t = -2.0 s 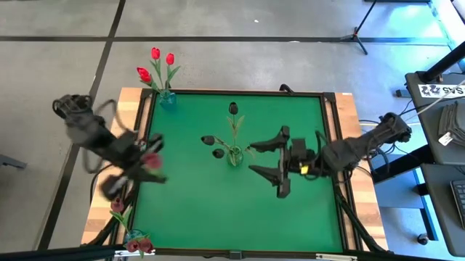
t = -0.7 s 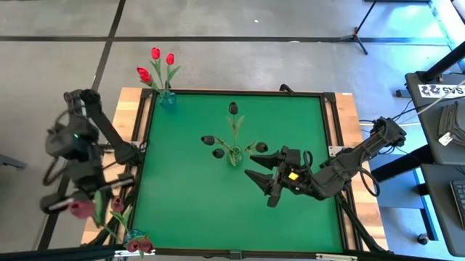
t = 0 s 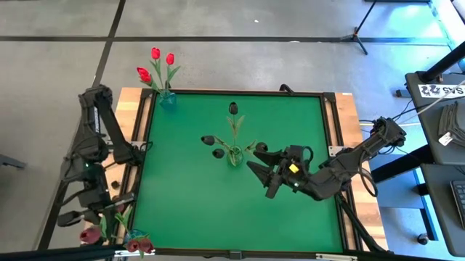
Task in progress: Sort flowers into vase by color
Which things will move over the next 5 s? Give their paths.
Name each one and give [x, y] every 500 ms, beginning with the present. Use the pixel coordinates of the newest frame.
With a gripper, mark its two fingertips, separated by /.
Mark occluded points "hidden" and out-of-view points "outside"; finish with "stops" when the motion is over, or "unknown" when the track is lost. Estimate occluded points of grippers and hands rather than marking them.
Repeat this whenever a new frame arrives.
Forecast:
dark pink tulip: [100, 234] [110, 236] [112, 235] [110, 233] [107, 235] [112, 237] [117, 233] [129, 236] [129, 246] stops
robot's left gripper: [107, 240]/[107, 241] [116, 241]/[115, 241] [116, 242]/[111, 244] [121, 235]/[111, 239] [116, 239]/[105, 243] [125, 238]/[117, 244] [128, 229]/[119, 235] [126, 227]/[118, 233] [118, 229]/[108, 235] [135, 185]/[127, 193] [174, 137]/[173, 142]
robot's right gripper: [247, 162]/[254, 153] [249, 158]/[256, 150] [250, 155]/[258, 148] [250, 156]/[258, 148] [250, 158]/[258, 150] [249, 163]/[256, 153] [246, 168]/[254, 158] [245, 171]/[254, 160] [246, 171]/[254, 160] [244, 171]/[251, 159] [259, 140]/[262, 129]

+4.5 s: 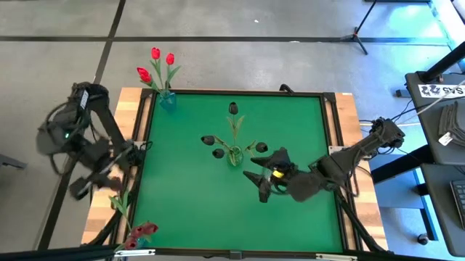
robot's left gripper: [135, 185]/[127, 193] [174, 137]/[173, 142] [182, 117]/[182, 117] [181, 114]/[181, 115] [183, 136]/[183, 137] [180, 144]/[180, 145] [177, 151]/[177, 152] [182, 156]/[181, 157] stops
robot's right gripper: [244, 171]/[251, 159] [259, 140]/[262, 129] [299, 130]/[299, 126] [325, 118]/[325, 117] [304, 141]/[304, 140] [299, 136]/[299, 135] [296, 136]/[296, 135] [292, 141]/[292, 140] stops

